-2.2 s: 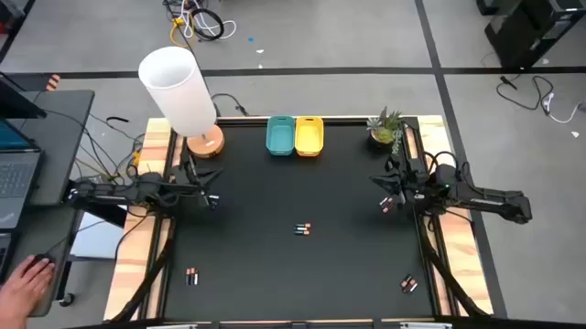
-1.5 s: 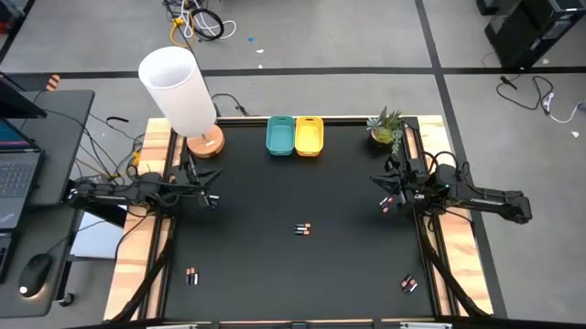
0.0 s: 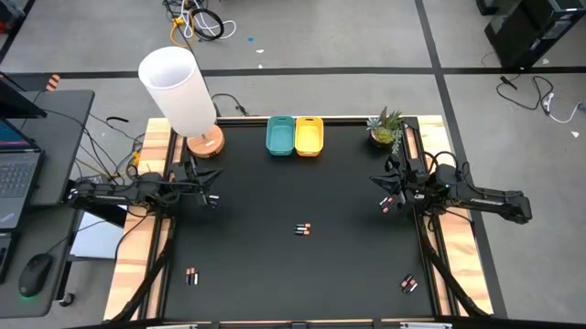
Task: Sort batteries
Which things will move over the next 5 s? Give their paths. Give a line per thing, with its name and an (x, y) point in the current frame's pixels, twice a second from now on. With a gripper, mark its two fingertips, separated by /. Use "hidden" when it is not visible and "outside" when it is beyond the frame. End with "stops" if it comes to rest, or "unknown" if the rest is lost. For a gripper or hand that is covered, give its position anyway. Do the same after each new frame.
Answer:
left gripper: (223, 170)/(222, 168) (221, 163)/(219, 162) (218, 157)/(216, 155) (233, 155)/(230, 152) (247, 168)/(245, 164) (259, 181)/(257, 175) (267, 186)/(265, 178) (280, 201)/(280, 192) (284, 200)/(287, 187) (286, 205)/(290, 188) (291, 214)/(295, 198)
right gripper: (369, 178)/(371, 176) (373, 165)/(375, 163) (377, 152)/(380, 151) (375, 151)/(378, 149) (369, 154)/(372, 150) (362, 157)/(365, 151) (352, 160)/(355, 154) (340, 163)/(343, 157) (338, 169)/(340, 164) stops

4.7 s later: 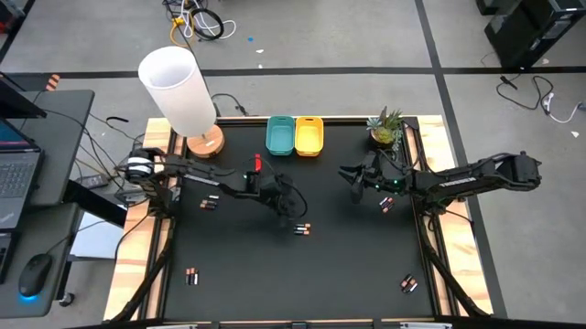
black and copper battery: (303, 225) (303, 225) (303, 225) (303, 224) (302, 222) (301, 214) (298, 188) (297, 167) hidden hidden hidden
small silver and black battery: (301, 228) (301, 228) (301, 228) (301, 228) (300, 228) (300, 227) (302, 220) (304, 213) (306, 204) (309, 195) (312, 185)
left gripper: (288, 210)/(293, 193) (293, 217)/(297, 201) (297, 224)/(301, 209) (300, 229)/(304, 215) (300, 225)/(302, 216) (299, 217)/(301, 211) (297, 191)/(298, 185) (294, 167)/(295, 162) (288, 153)/(287, 148) (284, 142)/(281, 136) (285, 148)/(281, 137)

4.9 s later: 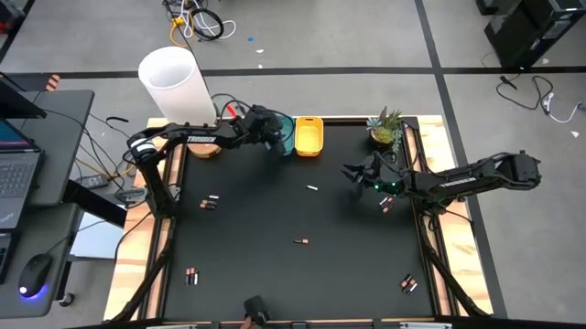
small silver and black battery: (311, 187) (315, 178) (318, 168) (319, 164) (320, 160) stops
black and copper battery: (300, 241) (300, 241) (300, 241) (300, 241) (300, 241) (301, 241) (302, 239) (305, 230) (305, 202) (298, 167) (289, 142)
left gripper: (285, 144)/(279, 134) (287, 160)/(286, 149) (289, 175)/(292, 164) (292, 200)/(295, 189) (295, 225)/(299, 213) (298, 245)/(301, 233) (299, 242)/(302, 235) (303, 233)/(305, 228) (303, 204)/(305, 199) (296, 170)/(297, 164) (288, 145)/(287, 139)

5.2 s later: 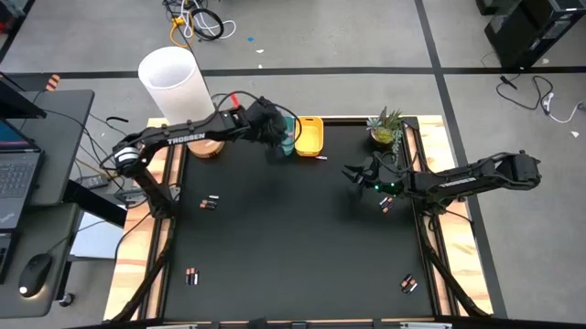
left gripper: (286, 138)/(283, 133) (281, 140)/(278, 135) (279, 143)/(275, 134) (278, 143)/(274, 133) (279, 147)/(275, 136) (254, 158)/(252, 147) (222, 178)/(223, 167) (219, 187)/(220, 176) (217, 192)/(218, 181) (210, 198)/(212, 187) (209, 203)/(211, 193)

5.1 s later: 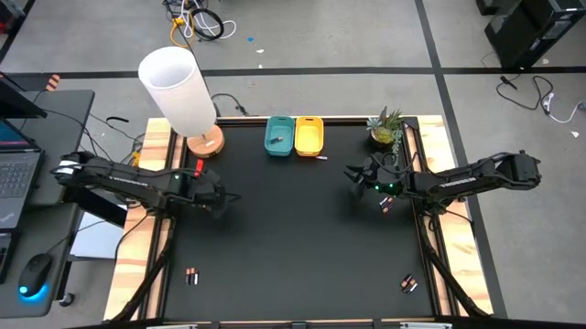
left gripper: (210, 204)/(211, 194) (208, 205)/(210, 196) (208, 206)/(210, 197) (209, 206)/(211, 198) (209, 206)/(211, 198) (209, 205)/(211, 199) (213, 202)/(215, 196) (227, 187)/(228, 182) (248, 169)/(246, 164) (268, 154)/(265, 149) (276, 150)/(273, 144)

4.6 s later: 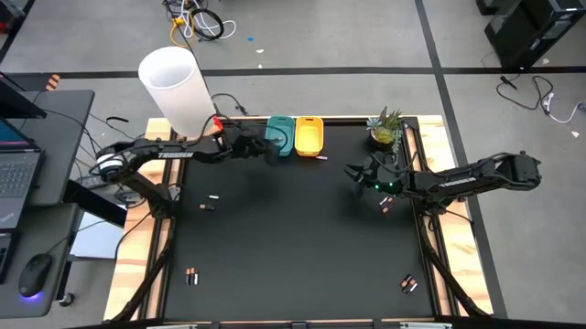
left gripper: (272, 152)/(269, 146) (277, 149)/(273, 143) (282, 146)/(278, 140) (285, 149)/(280, 140) (275, 162)/(272, 153) (253, 183)/(253, 173) (225, 203)/(229, 193) (210, 211)/(215, 202) (208, 212)/(213, 203) stops

